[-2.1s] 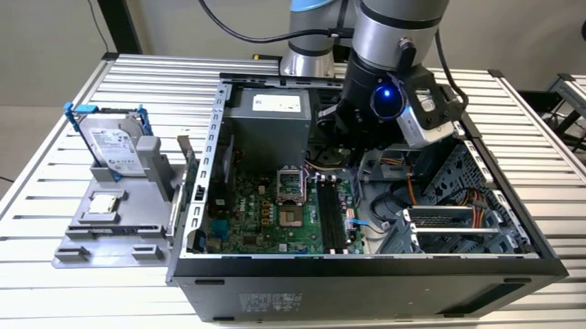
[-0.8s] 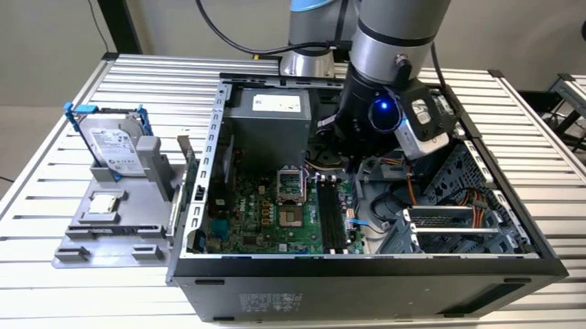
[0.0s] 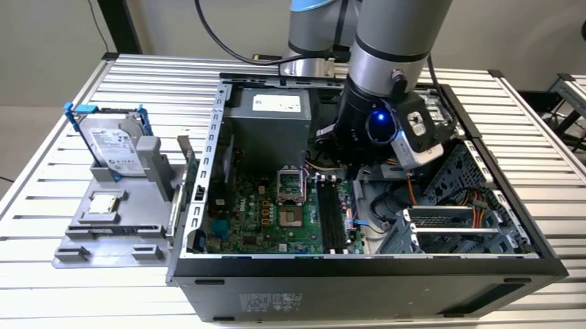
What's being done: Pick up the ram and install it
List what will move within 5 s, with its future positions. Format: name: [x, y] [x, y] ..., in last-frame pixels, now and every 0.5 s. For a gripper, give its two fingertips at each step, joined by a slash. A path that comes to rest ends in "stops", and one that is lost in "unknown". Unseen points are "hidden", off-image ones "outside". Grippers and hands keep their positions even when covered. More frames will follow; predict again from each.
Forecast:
RAM stick: [351, 186] [349, 190] [348, 194] [347, 197] [347, 201] [346, 204] [345, 206] stops
gripper: [349, 176]/[349, 176] [348, 180]/[348, 180] [347, 183]/[347, 183] [346, 187]/[346, 187] [345, 190]/[345, 190] [345, 193]/[345, 193] [344, 196]/[344, 196] [344, 198]/[344, 198] stops

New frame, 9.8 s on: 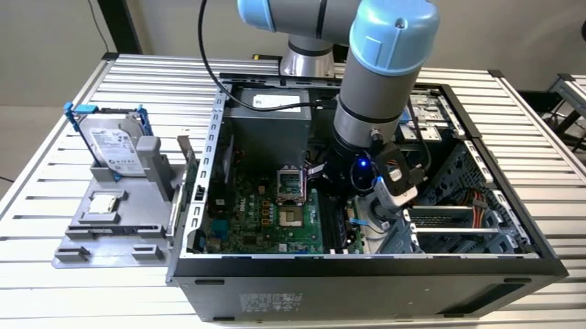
gripper: [338, 205]/[338, 205] [363, 201]/[315, 201] [364, 199]/[315, 199] [368, 191]/[317, 191] [370, 187]/[318, 187] [343, 191]/[343, 191] stops

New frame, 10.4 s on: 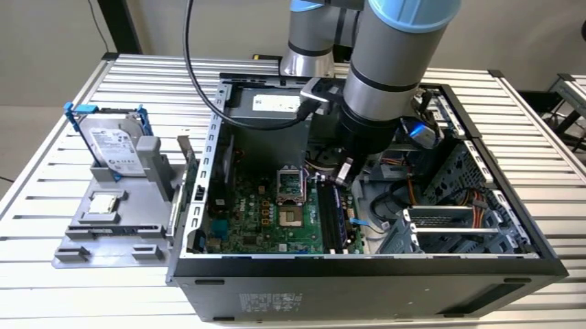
gripper: [342, 188]/[342, 188] [342, 188]/[342, 188] [342, 188]/[342, 188] [342, 188]/[342, 188] [342, 189]/[342, 189] [341, 190]/[341, 190] [341, 191]/[341, 191] [341, 195]/[341, 195] [340, 200]/[340, 200] [339, 203]/[339, 203] [338, 206]/[338, 206]

